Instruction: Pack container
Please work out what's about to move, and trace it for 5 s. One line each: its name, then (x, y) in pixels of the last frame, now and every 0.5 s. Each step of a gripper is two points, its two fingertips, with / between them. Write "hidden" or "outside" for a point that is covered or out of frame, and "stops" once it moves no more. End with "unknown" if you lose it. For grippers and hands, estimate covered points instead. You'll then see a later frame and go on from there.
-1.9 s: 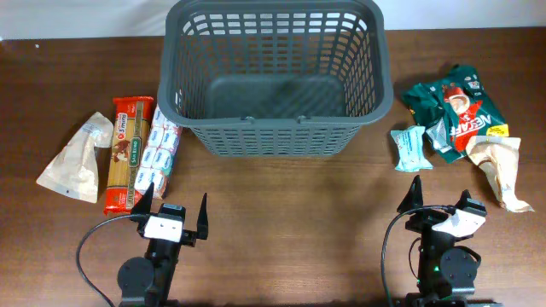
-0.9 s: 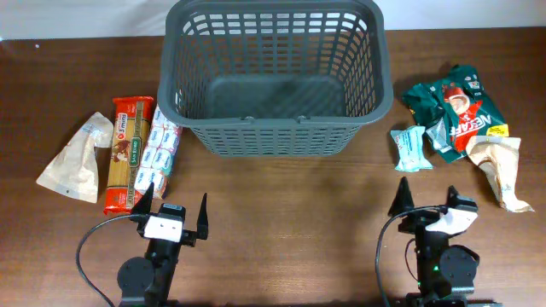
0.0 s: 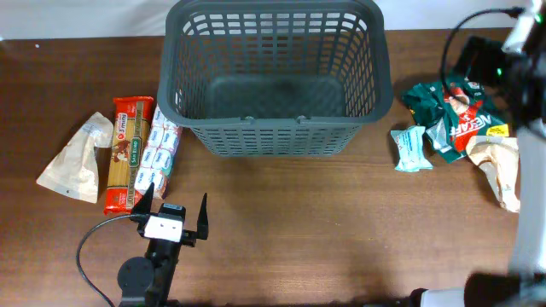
green Nescafe bag: (456, 113) (456, 113) (458, 112) (446, 86) (408, 26) (286, 61) (284, 89) (286, 94) stops
robot's right gripper: (464, 49)/(517, 59) (428, 96)/(470, 90) (434, 110)/(455, 107) (460, 76)/(460, 76) outside (284, 50)/(284, 50) (279, 90)/(290, 83) (327, 20)/outside (504, 72)/outside (475, 168)/(514, 164) (479, 189)/(514, 183)

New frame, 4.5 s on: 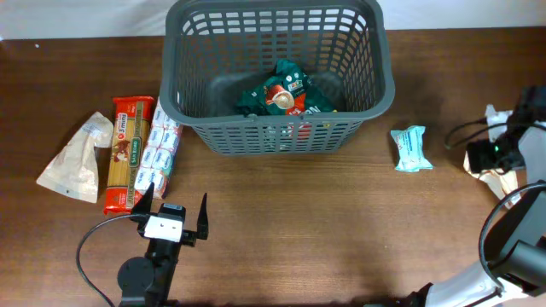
crumpled tan pouch: (502, 176) (500, 176) (501, 146) (361, 43) (277, 51) (251, 71) (234, 87) stops
small light teal packet: (411, 149) (411, 149) (411, 149) (411, 149) (411, 149) (411, 149) (411, 149) (411, 149) (413, 149) (441, 73) (339, 32)
robot's right gripper: (475, 168)/(514, 164) (479, 189)/(514, 183) (500, 161)/(500, 161) outside (268, 52)/(268, 52) (260, 76)/(283, 54) (461, 6)/outside (411, 129)/(445, 132) (403, 145)/(415, 146) (434, 72)/(436, 73) outside

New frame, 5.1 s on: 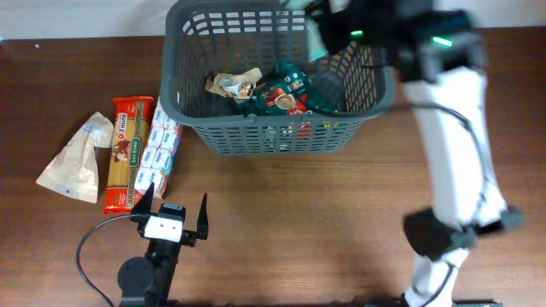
small light teal packet: (312, 26) (302, 57) (297, 77) stops
pocket tissue multipack: (159, 151) (159, 151) (159, 151) (159, 151) (159, 151) (159, 151) (159, 151) (159, 151) (139, 117) (113, 39) (268, 30)
robot's left gripper: (157, 185)/(203, 193) (157, 185)/(203, 193) (157, 185)/(203, 193) (155, 183)/(202, 191) (135, 186)/(184, 185) (71, 121)/(124, 112) (121, 144)/(158, 145) (148, 160)/(174, 165) (150, 162)/(155, 162) (98, 52)/(106, 52) (244, 39)/(247, 46)
robot's right gripper: (304, 15)/(305, 14) (282, 71)/(284, 70) (301, 52)/(331, 37) (490, 10)/(542, 19) (479, 92)/(517, 110) stops

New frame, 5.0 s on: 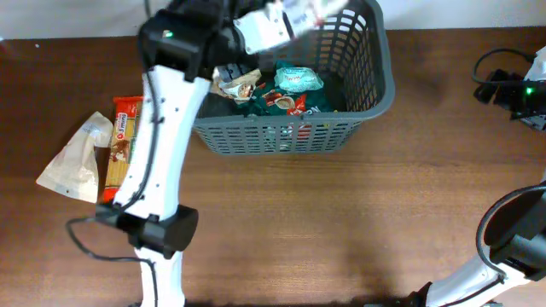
pocket tissue multipack: (282, 31) (284, 86) (288, 90) (298, 101) stops
red spaghetti packet: (128, 155) (128, 155) (128, 155) (128, 155) (128, 155) (127, 153) (121, 108) (182, 43) (264, 50) (267, 78) (264, 76)
robot's left gripper: (246, 43)/(249, 50) (245, 63)/(253, 95) (53, 20)/(117, 54) (86, 154)/(129, 156) (111, 167)/(146, 167) (120, 169)/(142, 169) (131, 154)/(134, 154) (148, 9)/(151, 11) (253, 46)/(253, 49) (245, 38)/(256, 73) (37, 32)/(91, 58)

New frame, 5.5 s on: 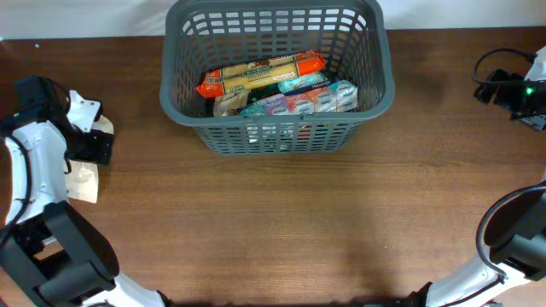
flat beige paper pouch: (78, 161) (68, 128) (56, 86) (44, 44) (201, 42) (268, 62) (260, 76) stops
robot's left gripper: (73, 148)/(110, 153) (74, 164)/(107, 166) (80, 167)/(80, 167) (41, 36)/(41, 36) (218, 7)/(218, 7) (248, 59)/(257, 81) (173, 9)/(216, 43) outside/(37, 33) (16, 114)/(69, 96) stops
robot's right gripper: (477, 93)/(515, 112) (477, 93)/(515, 112) (477, 93)/(515, 112) (477, 93)/(515, 112) (477, 93)/(515, 112) (477, 93)/(515, 112) (477, 93)/(515, 112) (477, 93)/(515, 112) (474, 91)/(512, 109) (465, 60)/(515, 70) (481, 89)/outside

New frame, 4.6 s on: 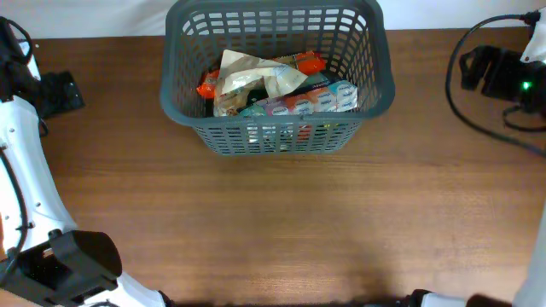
robot's left gripper: (19, 117)/(71, 99) (19, 116)/(71, 99) (19, 117)/(71, 99) (19, 116)/(71, 99) (19, 117)/(71, 99) (19, 117)/(71, 99) (65, 112)/(126, 103) (104, 155)/(163, 153) (136, 183)/(185, 181) (144, 190)/(191, 189) (145, 190)/(191, 189)
robot's right gripper: (462, 58)/(515, 65) (492, 96)/outside (426, 168)/(488, 166) (414, 177)/(468, 176) (402, 185)/(451, 183) stops

